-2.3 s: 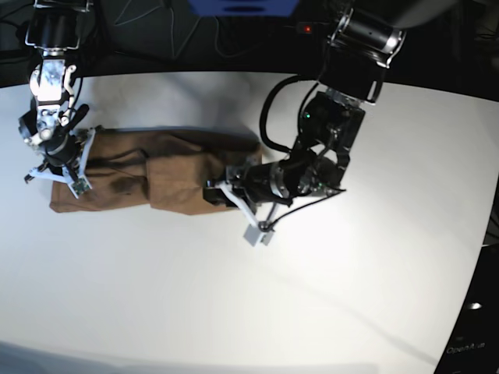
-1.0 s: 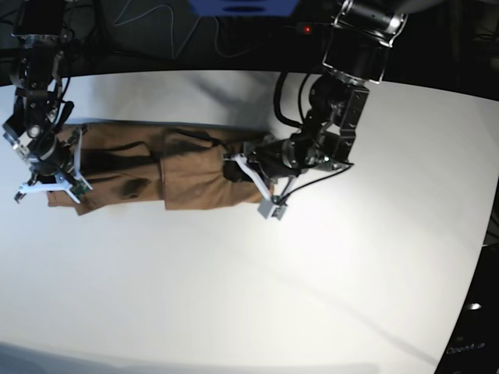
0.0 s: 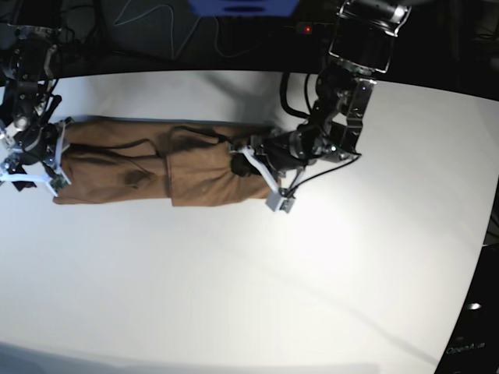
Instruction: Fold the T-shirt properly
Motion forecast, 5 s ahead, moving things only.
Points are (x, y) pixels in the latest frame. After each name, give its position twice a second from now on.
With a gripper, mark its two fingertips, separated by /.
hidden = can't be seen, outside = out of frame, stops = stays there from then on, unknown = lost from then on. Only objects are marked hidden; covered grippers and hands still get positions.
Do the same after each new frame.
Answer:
brown T-shirt: (168, 163) (183, 168) (197, 173) (209, 178) (212, 180) (213, 180) (212, 180) (215, 185) (227, 191) (246, 189) (263, 173)
robot's left gripper: (245, 163)/(243, 162) (259, 160)/(257, 160) (290, 170)/(289, 170) (295, 175)/(294, 175) (297, 178)/(296, 178) (297, 179)/(296, 179) (298, 179)/(296, 179) (290, 179)/(289, 178) (286, 181)/(284, 180) (285, 181)/(284, 180) (288, 169)/(286, 168)
robot's right gripper: (56, 169)/(36, 184) (31, 186)/(8, 193) (62, 200)/(46, 200) (86, 188)/(71, 187) (118, 176)/(104, 175) (127, 176)/(112, 175) (128, 174)/(127, 174) (142, 190)/(140, 191) (171, 188)/(169, 190) (210, 189)/(209, 191) (244, 187)/(242, 190)

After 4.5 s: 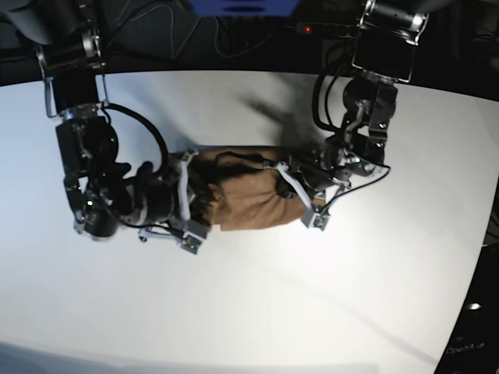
brown T-shirt: (246, 189) (263, 173) (265, 173) (267, 172) (286, 168) (307, 162) (310, 160) (309, 160) (309, 160) (313, 157) (311, 155)
robot's left gripper: (285, 181)/(284, 180) (288, 169)/(286, 168) (310, 174)/(308, 173) (319, 195)/(304, 191) (389, 167)/(374, 165) (389, 139)/(374, 136) (411, 152)/(409, 151) (384, 170)/(383, 170) (373, 178)/(371, 178) (370, 178)/(369, 178) (364, 176)/(362, 176)
robot's right gripper: (210, 189)/(209, 191) (244, 187)/(242, 190) (246, 187)/(245, 190) (246, 180)/(245, 183) (270, 168)/(269, 171) (311, 151)/(310, 155) (300, 147)/(299, 151) (286, 150)/(285, 153) (300, 154)/(299, 157) (330, 156)/(329, 159) (341, 154)/(340, 157)

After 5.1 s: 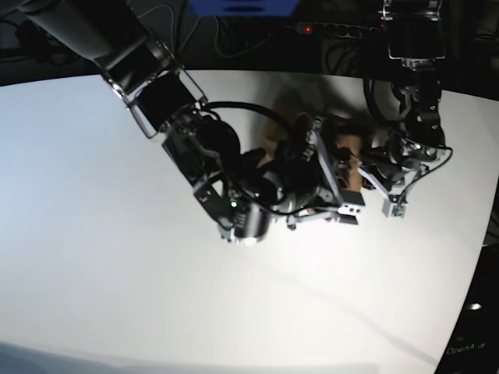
brown T-shirt: (310, 154) (304, 151) (299, 149) (300, 148) stops
robot's left gripper: (364, 175)/(362, 175) (363, 172)/(361, 172) (368, 167)/(366, 166) (372, 157)/(370, 157) (396, 165)/(394, 165) (376, 148)/(374, 148) (331, 135)/(329, 134) (343, 150)/(341, 149) (334, 202)/(333, 201) (314, 187)/(313, 187) (338, 180)/(336, 180)
robot's right gripper: (343, 150)/(340, 159) (357, 120)/(346, 165) (290, 164)/(289, 165) (300, 143)/(300, 143) (307, 110)/(307, 110) (304, 129)/(304, 129) (291, 143)/(291, 144) (277, 145)/(277, 145) (260, 148)/(260, 148) (261, 144)/(261, 145) (271, 147)/(271, 147)

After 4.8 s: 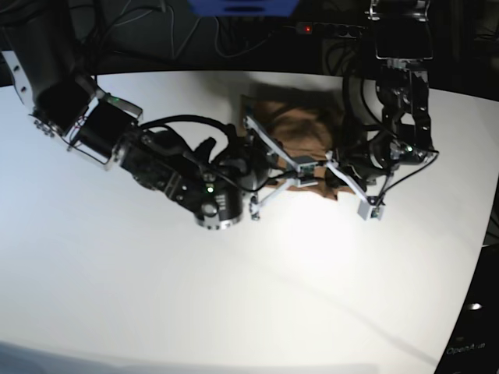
brown T-shirt: (301, 145) (302, 146) (303, 146) (305, 146) (307, 146) (304, 160) (300, 176) (296, 192) (278, 204) (256, 214) (246, 218)
robot's left gripper: (332, 179)/(331, 179) (340, 178)/(338, 178) (334, 206)/(332, 205) (330, 141)/(328, 141) (342, 118)/(340, 118) (340, 149)/(339, 149) (343, 185)/(342, 185) (340, 193)/(339, 193) (332, 211)/(331, 211) (286, 226)/(285, 225) (284, 229)/(282, 228)
robot's right gripper: (274, 142)/(274, 143) (265, 159)/(265, 159) (257, 158)/(257, 158) (223, 165)/(223, 165) (224, 160)/(224, 161) (230, 163)/(230, 163) (220, 172)/(220, 172) (215, 196)/(215, 196) (228, 190)/(228, 190) (225, 201)/(225, 201) (203, 201)/(203, 201)

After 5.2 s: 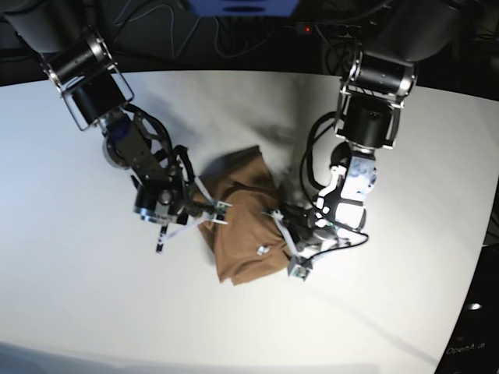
brown T-shirt: (245, 218) (247, 220) (247, 220) (233, 212) (219, 204) (210, 199) (209, 199) (195, 199) (187, 196) (182, 192) (182, 192)
robot's left gripper: (293, 233)/(291, 233) (294, 258)/(292, 258) (309, 265)/(307, 264) (308, 248)/(307, 248) (254, 255)/(252, 254) (281, 252)/(280, 252) (269, 196)/(267, 195) (250, 169)/(248, 169) (232, 151)/(231, 150) (275, 175)/(274, 174) (254, 195)/(253, 194)
robot's right gripper: (183, 201)/(183, 201) (152, 192)/(152, 192) (119, 189)/(119, 190) (107, 169)/(106, 170) (86, 156)/(86, 156) (85, 154)/(85, 154) (87, 162)/(87, 162) (90, 165)/(90, 165) (91, 164)/(90, 164) (95, 161)/(95, 161) (96, 147)/(96, 147)

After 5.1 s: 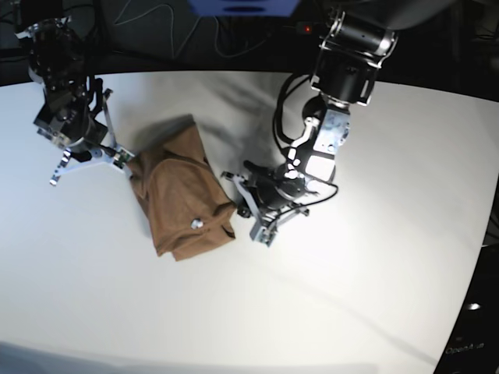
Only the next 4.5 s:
robot's left gripper: (248, 197)/(247, 196) (233, 215)/(232, 215) (262, 220)/(261, 219) (349, 141)/(347, 141) (356, 54)/(354, 53) outside outside outside (321, 22)/(320, 22) (321, 29)/(320, 29)
robot's right gripper: (96, 148)/(96, 148) (96, 139)/(96, 139) (82, 141)/(82, 142) (61, 101)/(61, 101) (60, 47)/(60, 47) (91, 2)/(91, 2) outside (134, 22)/(134, 22) (137, 37)/(136, 37) (134, 36)/(134, 36)

